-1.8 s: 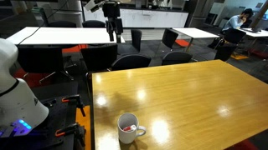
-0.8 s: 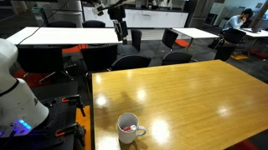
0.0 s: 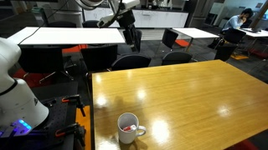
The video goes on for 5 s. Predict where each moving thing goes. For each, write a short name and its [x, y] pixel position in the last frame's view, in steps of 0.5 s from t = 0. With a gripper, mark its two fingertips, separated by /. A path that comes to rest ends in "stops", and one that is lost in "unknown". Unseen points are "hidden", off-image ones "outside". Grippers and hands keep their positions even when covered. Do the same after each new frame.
gripper: [136, 51]/[137, 44] [140, 54]/[146, 48] [138, 59]/[147, 53] [132, 71]/[144, 63] [128, 79]/[143, 71] [126, 82]/[142, 75] [125, 83]/[142, 76] [121, 91]/[140, 85] [119, 99]/[135, 94] [122, 103]/[134, 98] [123, 106]/[134, 100]

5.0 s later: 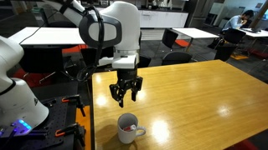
gripper: [123, 106]/[134, 100] [122, 110]/[132, 106] [121, 116]/[130, 111] [122, 118]/[130, 114] [124, 121]/[132, 116] [126, 123]/[132, 118] [127, 126]/[133, 120] [127, 130]/[133, 123] [126, 131]/[133, 124] [131, 128]/[133, 125] [133, 128]/[135, 125]

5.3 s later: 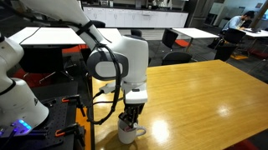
red and white marker: [130, 127] [128, 123] [129, 114] [129, 104] [128, 93] [128, 82] [123, 81] [119, 80] [124, 82] [129, 84] [131, 88]
gripper: [132, 127]/[134, 124] [129, 122]/[132, 119] [129, 114]/[132, 111] [130, 100]/[133, 98] [131, 89]/[134, 87] [128, 80]/[131, 78] [124, 77]/[126, 75] [121, 76]/[122, 75] [124, 75]/[125, 75] [131, 77]/[131, 76] [132, 80]/[132, 80]

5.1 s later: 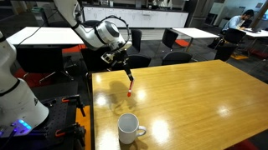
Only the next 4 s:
red and white marker: [131, 88] [128, 91] [126, 94] [125, 96] [127, 98] [128, 98] [128, 98] stops
gripper: [132, 80]/[132, 80] [129, 83]/[129, 83] [128, 84]/[128, 84] [130, 82]/[129, 82] [131, 77]/[133, 76] [130, 70]/[135, 68] [130, 70]/[131, 67] [132, 72]/[129, 69] [132, 72]/[128, 69]

